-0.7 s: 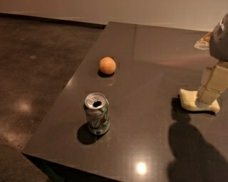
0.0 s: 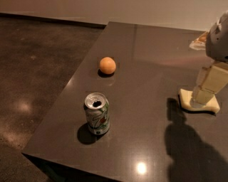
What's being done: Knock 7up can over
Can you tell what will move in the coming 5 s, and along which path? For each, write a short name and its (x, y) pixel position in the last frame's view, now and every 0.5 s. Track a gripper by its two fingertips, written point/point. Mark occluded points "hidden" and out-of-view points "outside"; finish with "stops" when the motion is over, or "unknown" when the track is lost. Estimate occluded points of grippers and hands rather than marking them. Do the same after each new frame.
green and silver 7up can: (97, 113) (97, 113) (97, 113) (97, 113) (97, 113) (97, 113) (97, 114) (101, 107) (113, 99) (126, 95) (138, 98)
robot gripper: (195, 105)/(191, 46) (165, 114)/(162, 54) (134, 122)/(134, 61) (115, 132)/(115, 72) (104, 140)/(105, 79) (97, 138)/(97, 86) (89, 125)/(89, 98) (93, 116)/(94, 91) (105, 109)/(106, 87) (119, 107)/(120, 86) (132, 111)/(131, 89)

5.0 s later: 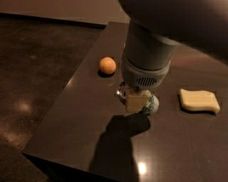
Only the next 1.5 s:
green and silver 7up can: (138, 98) (138, 102) (138, 106) (138, 109)
robot gripper: (132, 111)/(131, 89) (132, 115)/(132, 93) (133, 119)/(132, 98) (134, 121)/(132, 101)

